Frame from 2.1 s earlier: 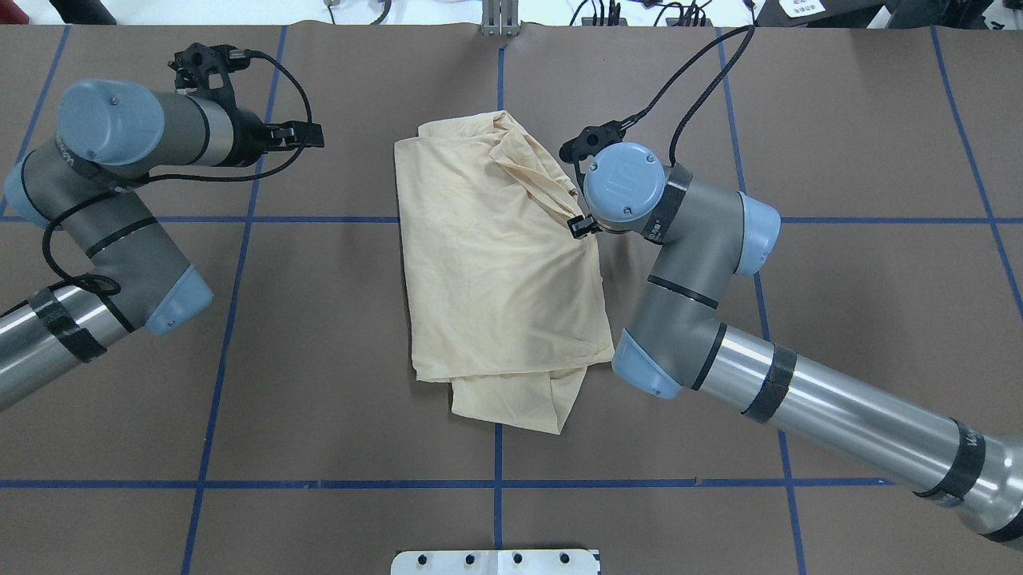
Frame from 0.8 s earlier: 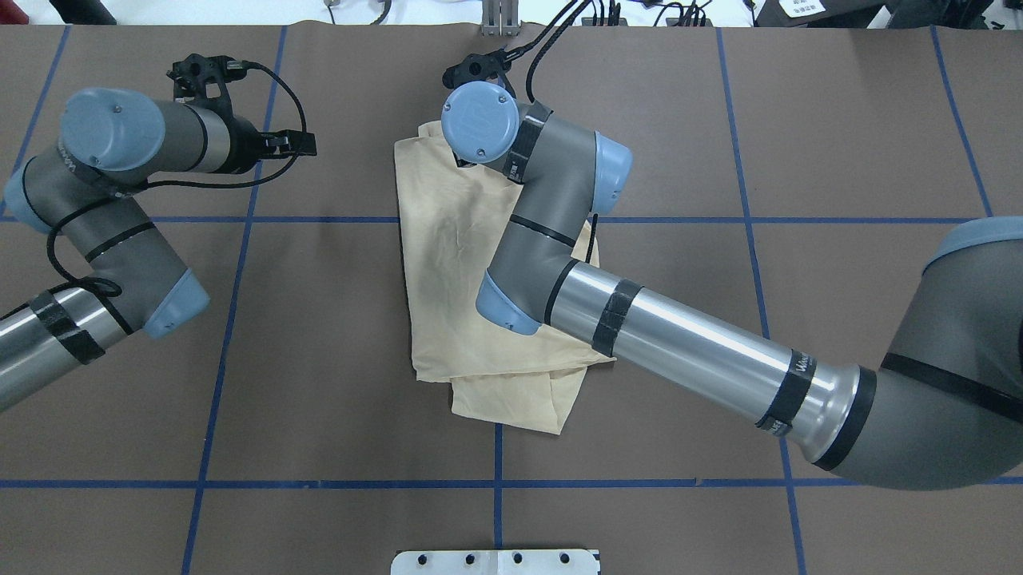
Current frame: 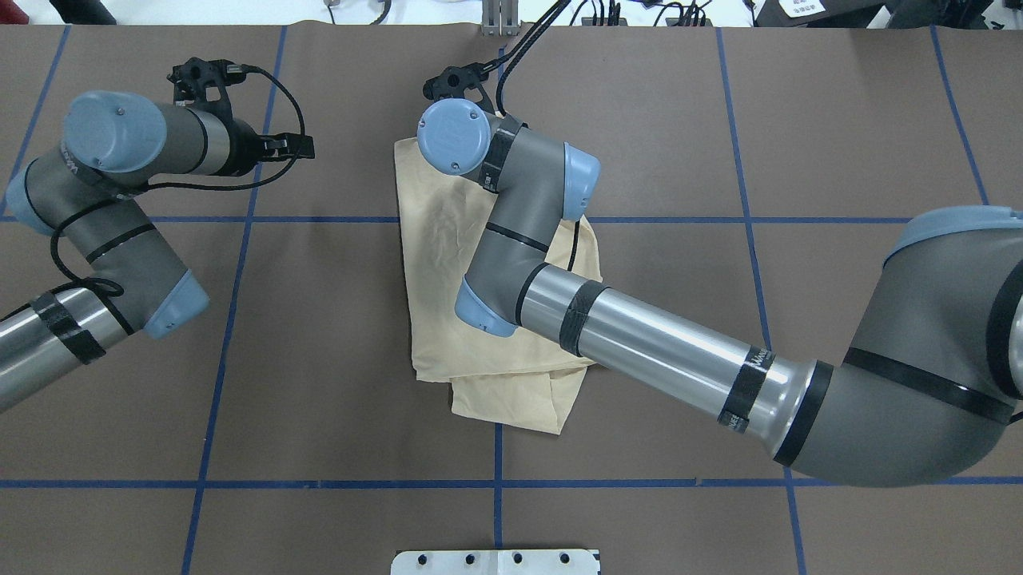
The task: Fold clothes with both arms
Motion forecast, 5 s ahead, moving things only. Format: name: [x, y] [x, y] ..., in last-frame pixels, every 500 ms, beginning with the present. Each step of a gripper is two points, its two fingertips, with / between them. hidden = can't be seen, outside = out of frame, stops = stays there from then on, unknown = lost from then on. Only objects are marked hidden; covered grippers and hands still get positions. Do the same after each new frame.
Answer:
robot's right gripper: [478, 160]/[504, 151] [492, 156]/[492, 156] [488, 153]/[495, 151] [479, 157]/[510, 146] [487, 158]/[512, 149] [501, 151]/[504, 150] [534, 126]/[535, 126] [562, 122]/[580, 115] [544, 122]/[594, 102] [541, 159]/[591, 138] [552, 179]/[600, 158]

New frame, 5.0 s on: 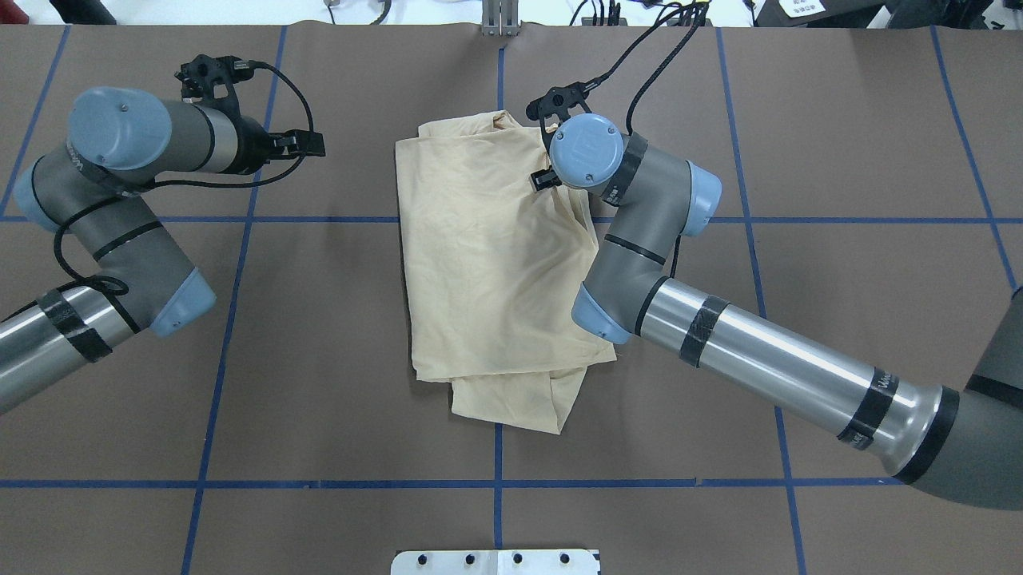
robot's left gripper: [272, 155]/[323, 149] [281, 165]/[331, 157] [284, 166]/[334, 158] [287, 163]/[337, 155] [295, 154]/[346, 145] [328, 184]/[377, 168] [388, 295]/[433, 266] [408, 359]/[456, 330] [422, 370]/[467, 344] stops
robot's right gripper: [552, 178]/[600, 158] [578, 169]/[626, 147] [593, 163]/[642, 141] [602, 161]/[650, 140] [604, 158]/[654, 140] [589, 171]/[642, 169] [591, 182]/[645, 201] [590, 200]/[643, 226] [585, 205]/[638, 233] stops

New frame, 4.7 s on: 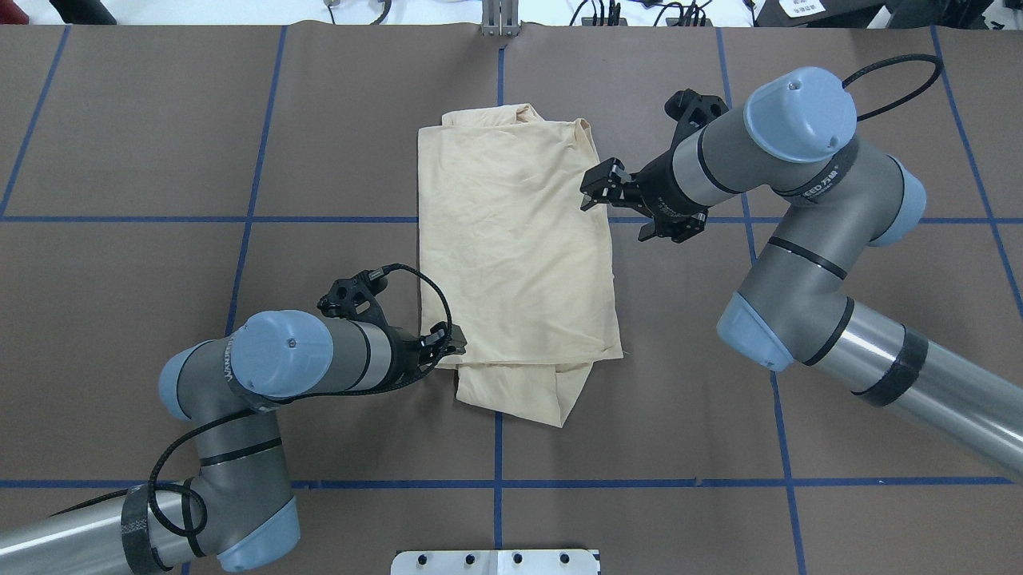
robot's left gripper: [424, 369]/[463, 347] [429, 369]/[462, 350] [448, 361]/[448, 360] stops
robot's right gripper: [585, 206]/[638, 233] [586, 206]/[639, 234] [587, 208]/[640, 236] [563, 241]/[612, 278] [553, 313]/[599, 355] [554, 348]/[600, 388] [559, 352]/[604, 390] [562, 349]/[602, 384] [571, 351]/[593, 370] stops

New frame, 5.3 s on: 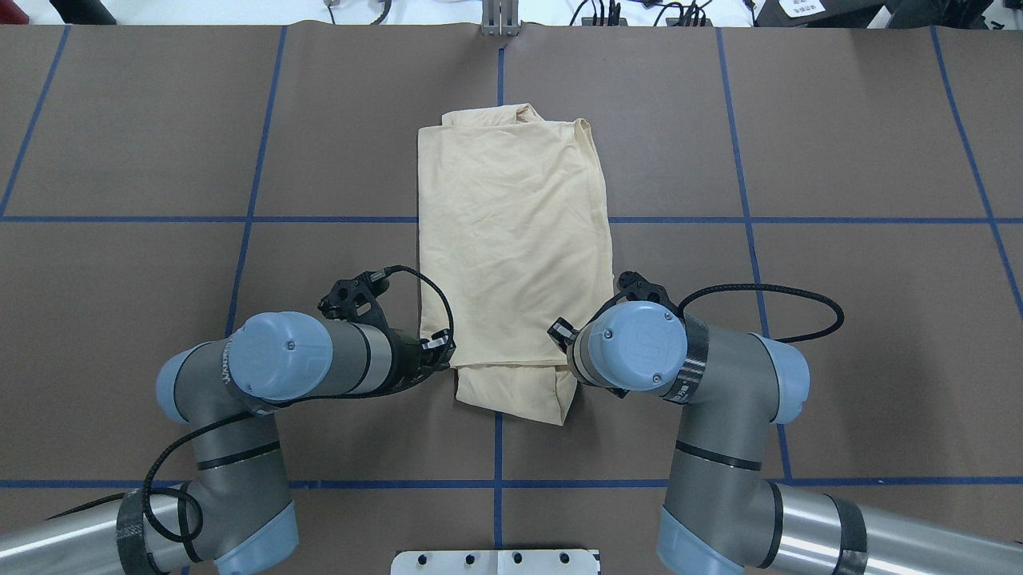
cream shirt: [516, 259] [516, 259] [516, 264] [514, 276] [512, 288] [510, 300] [510, 284] [510, 267] [508, 254] [507, 248] [505, 246]
robot's left gripper: [447, 361]/[447, 360] [447, 361]/[447, 360] [450, 366]/[451, 366] [454, 433]/[455, 433] [445, 478]/[446, 478] [442, 421]/[442, 421] [419, 328]/[419, 327] [419, 246]/[419, 246] [399, 207]/[399, 207] [416, 200]/[416, 200] [411, 194]/[412, 194]
robot's right gripper: [576, 358]/[582, 363] [585, 363]/[586, 364] [587, 371]/[588, 371] [600, 423]/[601, 424] [608, 449]/[609, 450] [604, 364]/[605, 365] [611, 258]/[612, 259] [594, 201]/[595, 202] [577, 183]/[578, 184] [584, 179]/[585, 180] [575, 176]/[575, 177]

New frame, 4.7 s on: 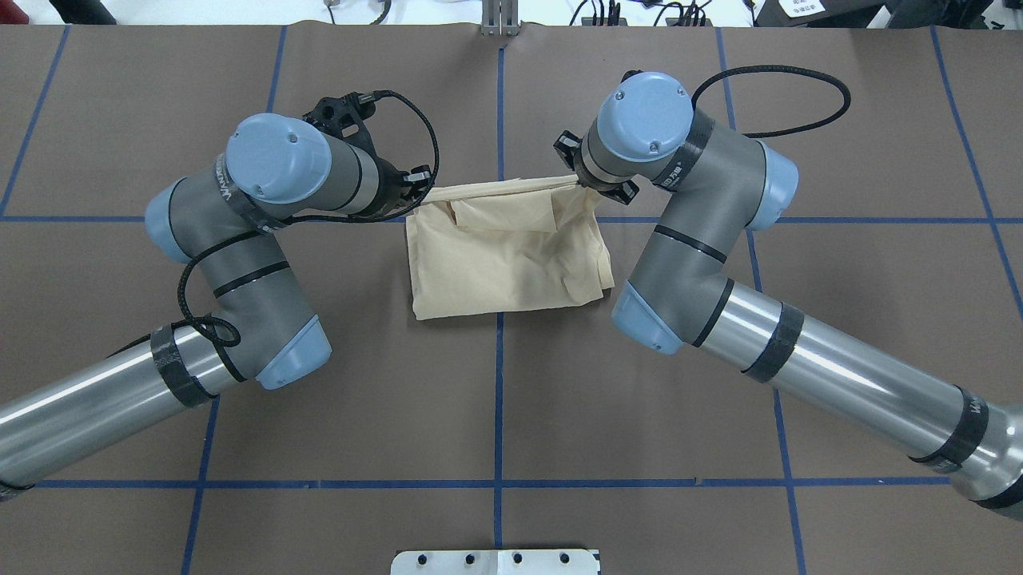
cream shirt: [507, 248] [504, 245] [504, 243] [510, 242] [511, 241] [513, 241] [513, 241] [511, 240] [505, 236] [498, 232] [487, 229]
robot's left gripper: [416, 199]/[416, 199] [407, 190]/[408, 190] [400, 193]/[404, 192] [382, 200]/[425, 182] [379, 198]/[431, 177] [396, 194]/[437, 176] [421, 187]/[445, 177] [429, 189]/[450, 181] [442, 196]/[450, 193] [434, 184]/[435, 184] [411, 187]/[412, 187]
robot's right gripper: [583, 179]/[584, 180] [572, 176]/[573, 176] [572, 177]/[573, 177] [560, 162]/[586, 181] [551, 134]/[596, 168] [553, 107]/[600, 142] [555, 95]/[603, 131] [560, 90]/[608, 126] [564, 87]/[613, 123] stops

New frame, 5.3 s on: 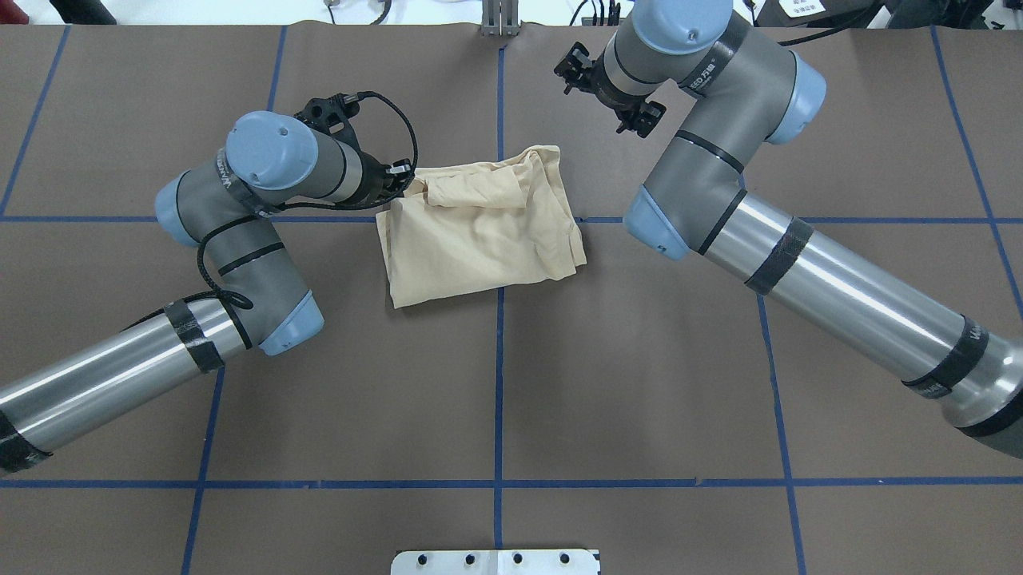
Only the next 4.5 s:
robot's left gripper: [400, 192]/[401, 192] [376, 187]/[411, 173] [309, 134]/[360, 120] [172, 101]/[229, 100] [27, 59]/[92, 66] outside outside outside outside outside
robot's right gripper: [570, 91]/[618, 126] [574, 86]/[622, 121] [630, 56]/[682, 87] [757, 55]/[817, 69] [895, 59]/[960, 58] [990, 107]/outside outside outside outside outside

